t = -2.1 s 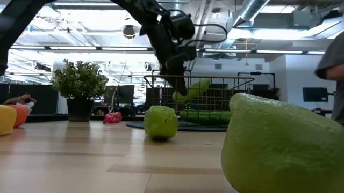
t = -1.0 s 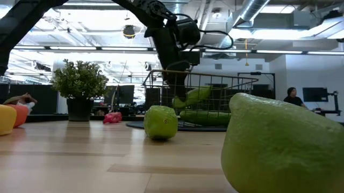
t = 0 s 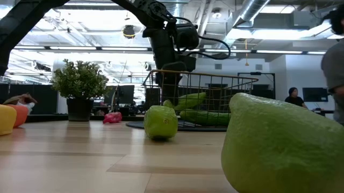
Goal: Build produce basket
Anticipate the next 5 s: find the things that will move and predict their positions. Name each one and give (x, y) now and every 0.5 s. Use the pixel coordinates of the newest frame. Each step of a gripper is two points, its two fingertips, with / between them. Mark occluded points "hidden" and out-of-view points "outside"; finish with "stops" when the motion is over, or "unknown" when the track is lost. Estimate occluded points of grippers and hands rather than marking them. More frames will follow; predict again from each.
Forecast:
light green gourd: (185, 102) (184, 110) (183, 116) stops
robot's left gripper: (174, 105)/(175, 105) (174, 105)/(176, 104) (177, 102)/(180, 100) (172, 31)/(174, 24) outside outside outside outside outside outside outside
robot's right gripper: outside outside outside outside outside outside outside outside outside outside (274, 34)/(276, 37)

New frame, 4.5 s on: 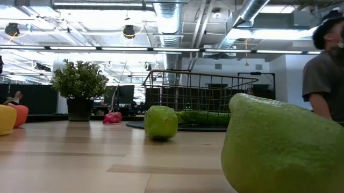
red chili pepper: hidden hidden (203, 42) (197, 67) (200, 94) (205, 102) (204, 105) (204, 108) (203, 114) (202, 121) (202, 122)
robot's right gripper: outside (274, 34)/(276, 37) (206, 25)/(208, 27) (180, 61)/(182, 63) (187, 94)/(188, 94) (196, 104)/(195, 104) (199, 105)/(198, 105) (200, 104)/(199, 104) (195, 60)/(196, 63) (223, 4)/(228, 11) outside

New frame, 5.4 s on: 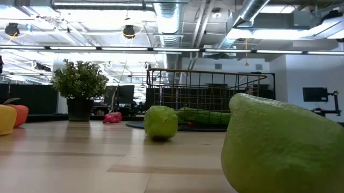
orange carrot: hidden hidden hidden hidden hidden (261, 47) (213, 78) (204, 96) (203, 103) hidden hidden
robot's left gripper: outside outside outside outside outside outside outside outside outside (122, 5)/outside (122, 5)/outside
robot's right gripper: outside outside outside outside outside (237, 34)/(237, 34) (190, 72)/(190, 73) (186, 108)/(187, 108) (184, 102)/(187, 103) (191, 67)/(194, 70) (241, 25)/(246, 27)

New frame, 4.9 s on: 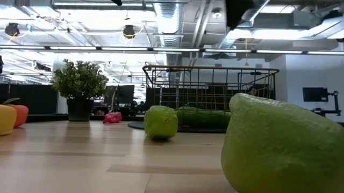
small green fruit: hidden hidden hidden hidden hidden hidden hidden (301, 112) (265, 57) (222, 26) (193, 58)
robot's left gripper: (121, 5)/outside (122, 5)/outside (119, 5)/outside (119, 5)/outside (121, 4)/outside (121, 4)/outside (121, 4)/outside (121, 4)/outside (127, 0)/outside outside outside
robot's right gripper: (231, 30)/(235, 32) (261, 9)/(268, 18) (210, 38)/(220, 52) (277, 91)/(293, 97) (278, 96)/(306, 98) (265, 114)/(291, 114) (265, 124)/(290, 124) (275, 144)/(295, 142) (246, 72)/(257, 77) (213, 22)/(221, 27) (177, 59)/(183, 64)

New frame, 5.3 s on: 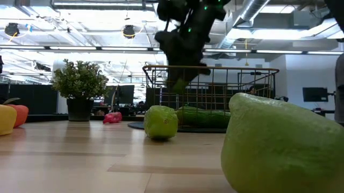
small green fruit: (176, 85) (174, 96) (180, 98) (181, 98) (181, 100) (177, 110) hidden hidden hidden hidden hidden
robot's left gripper: outside outside (127, 0)/outside (127, 0)/outside (126, 1)/outside (126, 1)/outside (104, 9)/(106, 3) (69, 13)/(72, 7) outside outside outside/(8, 89)
robot's right gripper: (168, 87)/(175, 91) (169, 98)/(176, 101) (173, 100)/(180, 103) (176, 101)/(182, 104) (175, 101)/(183, 104) (174, 101)/(184, 104) (181, 77)/(189, 82) (185, 34)/(191, 45) (193, 21)/(198, 35) (191, 20)/(198, 34) (188, 16)/(196, 31)

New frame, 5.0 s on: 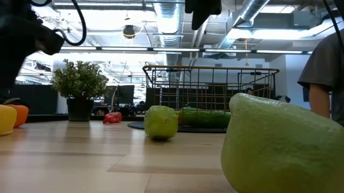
orange tangerine with leaf: (13, 115) (13, 115) (13, 115) (13, 115) (13, 115) (13, 115) (12, 115) (12, 115) (10, 115) (13, 111) (29, 99)
robot's left gripper: outside/(8, 89) (11, 92)/(27, 92) (0, 103)/(20, 103) outside/(17, 103) outside/(20, 103) (6, 102)/(19, 103) (7, 102)/(19, 103) (0, 102)/(18, 104) outside/(9, 117) (7, 111)/(10, 112) (40, 91)/(42, 91)
robot's right gripper: (188, 16)/(196, 31) (191, 14)/(195, 30) (191, 14)/(193, 30) (191, 14)/(192, 30) (191, 14)/(192, 29) (190, 13)/(190, 29) (190, 13)/(190, 29) (195, 6)/(192, 24) stops

